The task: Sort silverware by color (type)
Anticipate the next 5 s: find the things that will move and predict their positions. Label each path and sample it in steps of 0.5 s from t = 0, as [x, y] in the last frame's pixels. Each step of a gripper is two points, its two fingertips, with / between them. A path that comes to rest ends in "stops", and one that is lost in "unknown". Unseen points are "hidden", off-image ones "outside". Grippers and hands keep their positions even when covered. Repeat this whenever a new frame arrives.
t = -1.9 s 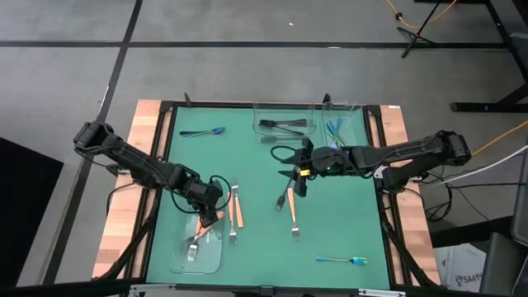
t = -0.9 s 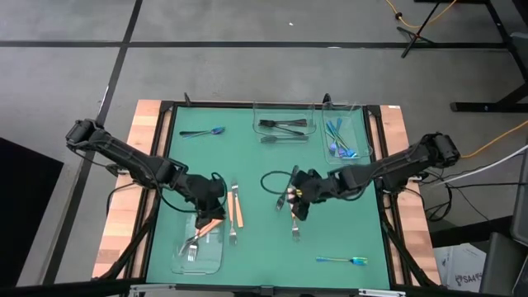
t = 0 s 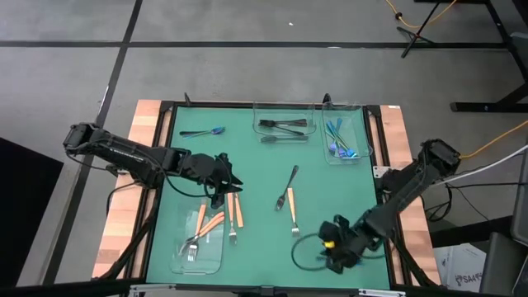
iridescent blue fork: [342, 260] [342, 260] [342, 260] [342, 260] [342, 259] [339, 256] [333, 254] hidden hidden [345, 125] [348, 126]
robot's right gripper: [320, 252]/[322, 244] [342, 264]/[343, 255] [345, 263]/[346, 254] [343, 264]/[344, 256] [344, 262]/[345, 257] [343, 259]/[343, 259] [331, 258]/[331, 258] [313, 243]/[313, 243] [316, 202]/[316, 202] [338, 146]/[338, 146] [349, 122]/[349, 122]

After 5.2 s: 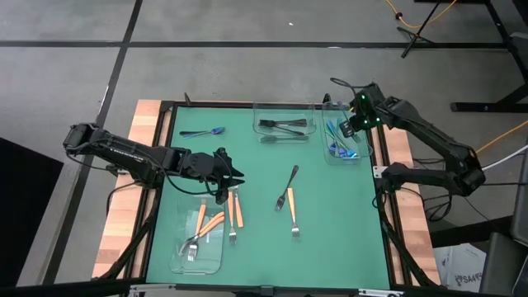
iridescent blue fork: [351, 126] [344, 133] [342, 139] stops
robot's left gripper: [244, 176]/[245, 182] [244, 176]/[245, 181] [244, 176]/[245, 181] [244, 173]/[245, 178] [244, 171]/[245, 176] [241, 151]/[243, 155] [213, 135]/[216, 138] [202, 123]/[206, 126] [202, 127]/[205, 130] stops
robot's right gripper: [349, 124]/[349, 124] [345, 135]/[345, 135] [345, 140]/[345, 140] stops

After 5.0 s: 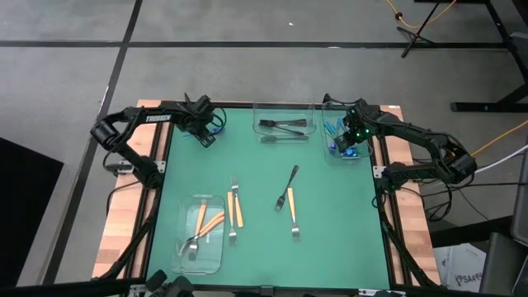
iridescent blue spoon: [205, 133] [205, 134] [206, 135] [206, 137] [204, 136] [202, 134] [208, 140] [225, 155] [243, 170] [253, 176] [259, 178]
robot's left gripper: [201, 131]/[204, 134] [203, 135]/[206, 138] [202, 138]/[205, 141] [202, 138]/[205, 141] [204, 139]/[204, 139] [204, 134]/[204, 134] [213, 128]/[213, 128] [240, 147]/[240, 147] [252, 167]/[252, 167] [268, 180]/[268, 180] [271, 176]/[271, 177]
robot's right gripper: [344, 141]/[346, 139] [344, 141]/[346, 139] [344, 141]/[346, 139] [344, 141]/[346, 139] [345, 139]/[348, 137] [344, 125]/[346, 123] [335, 126]/[336, 125] [313, 131]/[314, 130] [290, 137]/[291, 136] [274, 168]/[277, 166] [274, 188]/[277, 186]

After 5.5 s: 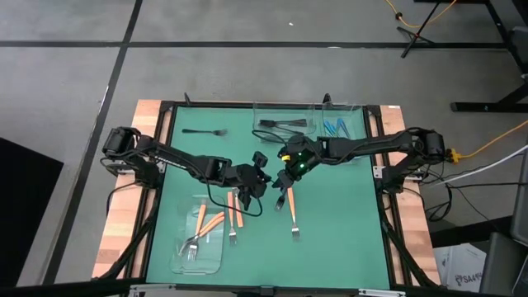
iridescent blue spoon: [264, 179] [265, 181] [267, 182] [269, 181] [290, 153] [328, 134] [339, 133] [340, 136] [340, 138] stops
robot's right gripper: [273, 186]/[276, 184] [274, 186]/[275, 185] [274, 185]/[274, 185] [274, 183]/[274, 183] [283, 160]/[283, 160] [313, 130]/[313, 130] [342, 125]/[342, 125] [349, 133]/[349, 133] [348, 142]/[348, 142] stops

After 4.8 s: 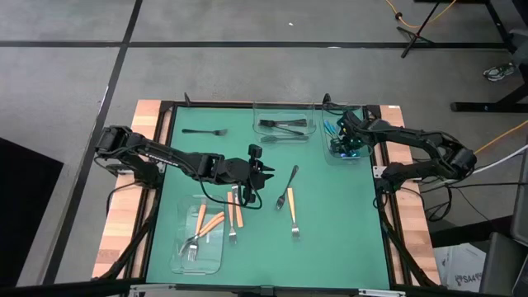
robot's left gripper: [275, 170]/[274, 174] [275, 170]/[274, 174] [275, 174]/[275, 178] [269, 175]/[269, 179] [244, 185]/[245, 188] [242, 180]/[244, 183] [244, 184]/[242, 187] [243, 190]/[240, 192] [242, 188]/[240, 188] [243, 182]/[242, 183] [244, 184]/[243, 185]

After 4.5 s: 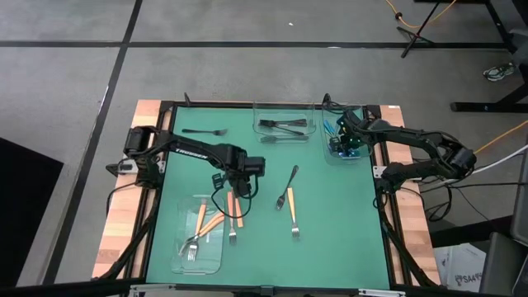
robot's left gripper: [243, 182]/[242, 183] [244, 184]/[243, 185] [248, 185]/[247, 186] [251, 185]/[247, 186] [244, 184]/[239, 185] [242, 190]/[237, 191] [237, 191]/[233, 192] [240, 194]/[235, 195] stops
robot's right gripper: [344, 144]/[347, 143] [344, 144]/[348, 143] [344, 144]/[348, 143] [344, 144]/[348, 143] [344, 144]/[348, 143] [346, 140]/[349, 140] [336, 133]/[339, 133] [320, 137]/[322, 135] stops

